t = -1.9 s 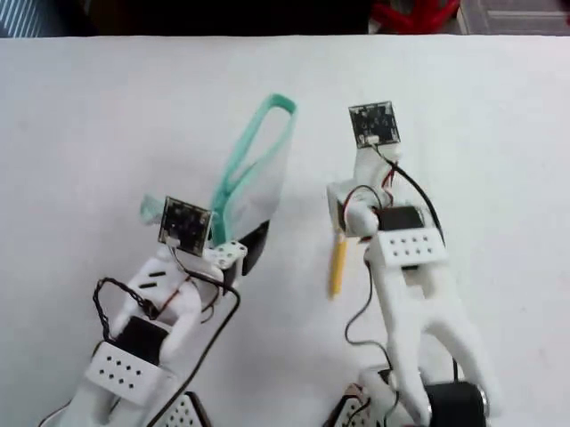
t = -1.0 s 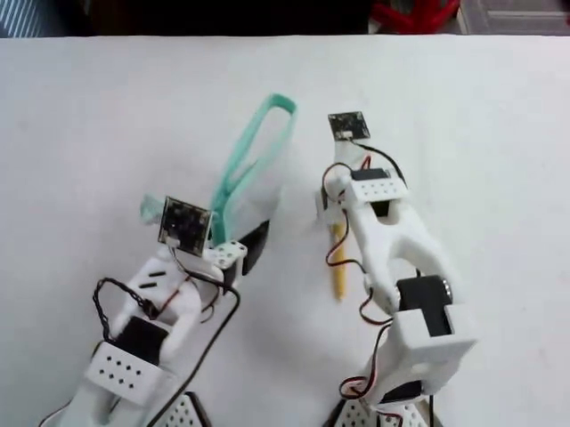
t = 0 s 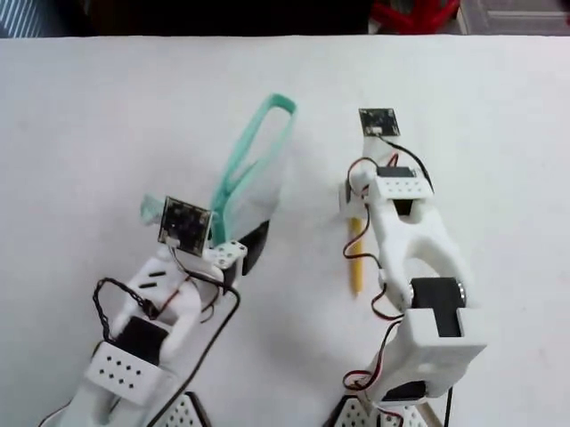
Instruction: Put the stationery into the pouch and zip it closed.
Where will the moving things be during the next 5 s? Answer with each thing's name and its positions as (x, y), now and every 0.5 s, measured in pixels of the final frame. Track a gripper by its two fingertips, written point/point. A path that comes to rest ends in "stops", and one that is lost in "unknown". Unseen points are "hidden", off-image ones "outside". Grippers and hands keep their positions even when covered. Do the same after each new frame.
yellow pen: (355, 238) (361, 220) (363, 200) (366, 181) (353, 150) (277, 71) (251, 41) (257, 42) (260, 73) (260, 104) (257, 131)
right gripper: (350, 206)/(361, 206) (358, 189)/(369, 189) (359, 181)/(371, 181) (361, 172)/(373, 172) (347, 145)/(361, 144) (276, 41)/(294, 41) (249, 12)/(267, 11) (251, 33)/(267, 30) (253, 69)/(268, 63) (250, 94)/(278, 78) (232, 122)/(270, 90)

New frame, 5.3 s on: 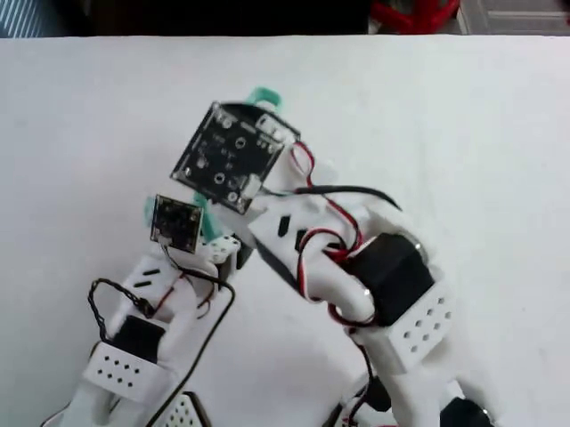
clear pouch with teal trim: (238, 185) (217, 180) (211, 173) (216, 165) (251, 181) (235, 174) (217, 171) (224, 185) (225, 186) stops
left gripper: (256, 211)/(262, 213) (224, 203)/(230, 204) (211, 195)/(217, 197) (210, 188)/(217, 190) (239, 201)/(246, 206) (220, 193)/(226, 196) (196, 188)/(203, 190) (199, 200)/(205, 202) (200, 201)/(206, 202) (202, 202)/(208, 204) (205, 202)/(211, 204)
right gripper: (212, 138)/(236, 103) (207, 157)/(234, 112) (236, 161)/(270, 115) (288, 156)/(331, 114) (313, 141)/(356, 93) (274, 135)/(313, 83) (224, 160)/(252, 115) (191, 194)/(208, 160) (197, 188)/(213, 163) (206, 185)/(218, 170) (212, 177)/(220, 170)

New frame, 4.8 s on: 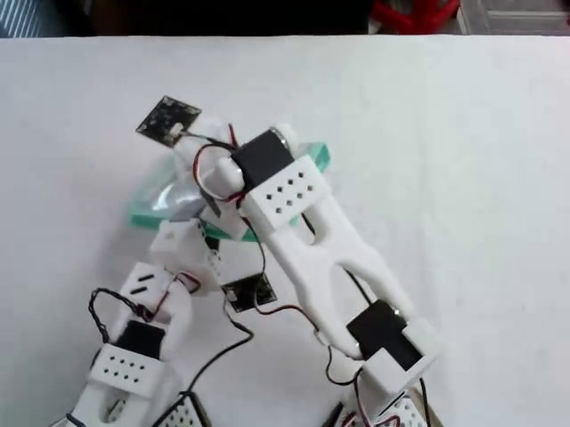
yellow pen: hidden hidden hidden hidden hidden (235, 140) (247, 153) (259, 166) hidden hidden (262, 169)
clear pouch with teal trim: (229, 189) (228, 187) (229, 177) (228, 169) (222, 169) (220, 172) (228, 186) (237, 200) stops
left gripper: (204, 203)/(210, 205) (207, 201)/(213, 203) (212, 190)/(220, 193) (216, 183)/(224, 186) (211, 188)/(219, 191) (208, 196)/(215, 198) (211, 210)/(220, 213) (214, 225)/(224, 227) stops
right gripper: (213, 184)/(220, 177) (212, 167)/(219, 160) (244, 131)/(253, 124) (270, 97)/(281, 90) (278, 69)/(289, 63) (288, 49)/(301, 42) (308, 61)/(331, 45) (328, 73)/(361, 48) (278, 170)/(293, 129) (271, 156)/(281, 111) (273, 150)/(285, 112)

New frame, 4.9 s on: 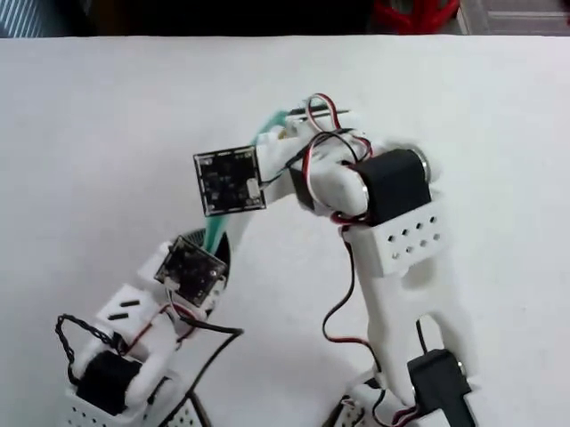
yellow pen: (262, 169) hidden hidden hidden hidden (262, 169) (262, 169) (262, 169) (258, 167) (245, 160) hidden
left gripper: (215, 228)/(224, 230) (215, 228)/(224, 230) (215, 228)/(224, 230) (215, 228)/(224, 230) (215, 228)/(224, 230) (215, 228)/(224, 230) (215, 228)/(224, 230) (215, 228)/(224, 231) (215, 228)/(230, 235) (214, 225)/(253, 244) (213, 215)/(243, 220)
right gripper: (273, 151)/(286, 115) (271, 144)/(282, 102) (271, 141)/(282, 96) (283, 155)/(296, 116) (281, 163)/(299, 119) (279, 202)/(309, 165) (267, 196)/(295, 169) (250, 195)/(271, 177) (250, 187)/(260, 179) (245, 185)/(255, 177) (245, 186)/(255, 178)

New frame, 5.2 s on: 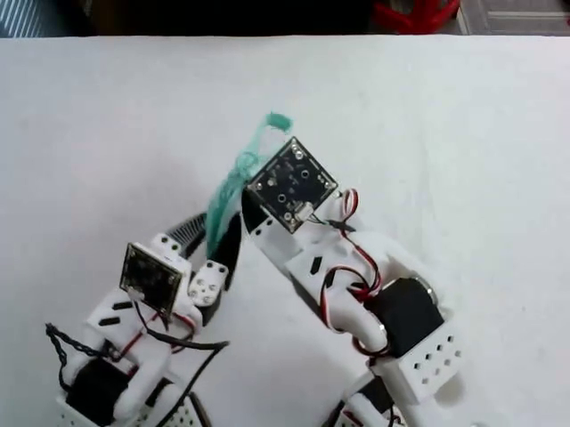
clear pouch with teal trim: (230, 205) (219, 203) (215, 205) (213, 206) (213, 206) (213, 206) (213, 206) (215, 206) (218, 206) (221, 204) (222, 204)
left gripper: (212, 212)/(239, 211) (203, 203)/(216, 200) (199, 204)/(210, 204) (198, 207)/(208, 207) (198, 207)/(208, 207) (198, 207)/(208, 207) (198, 207)/(208, 207) (199, 207)/(210, 207) stops
right gripper: (245, 187)/(255, 179) (256, 169)/(268, 156) (300, 61)/(312, 52) (258, 100)/(287, 71) (245, 129)/(269, 106) (232, 158)/(252, 140) (218, 187)/(234, 174) (241, 141)/(254, 124) (281, 93)/(291, 86) (292, 85)/(301, 79) (294, 83)/(304, 76)

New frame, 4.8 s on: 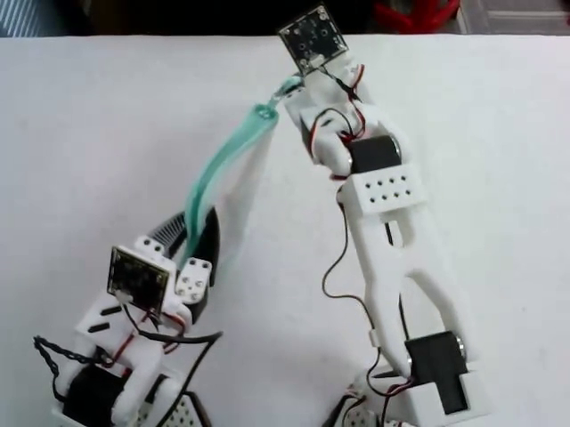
yellow pen: (246, 178) (248, 180) (239, 172) (210, 142) hidden (281, 147) (287, 159) (297, 169) (295, 181) stops
clear pouch with teal trim: (222, 203) (222, 205) (212, 200) (195, 181) (255, 187) (268, 165) (270, 175) (274, 187) (279, 200) stops
left gripper: (203, 206)/(214, 206) (203, 207)/(214, 207) (199, 193)/(209, 196) (206, 148)/(214, 156) (302, 164)/(304, 173) (308, 159)/(309, 168) (310, 173)/(312, 190) (313, 180)/(316, 207) (266, 170)/(276, 200) (101, 117)/(106, 121) (105, 121)/(110, 122)
right gripper: (291, 84)/(300, 77) (298, 82)/(310, 74) (418, 95)/(467, 97) (422, 181)/(467, 179) (433, 195)/(473, 199) (427, 189)/(466, 196) (427, 190)/(466, 196) (427, 190)/(466, 196) (424, 191)/(463, 197) (404, 187)/(434, 190) (379, 163)/(387, 162)

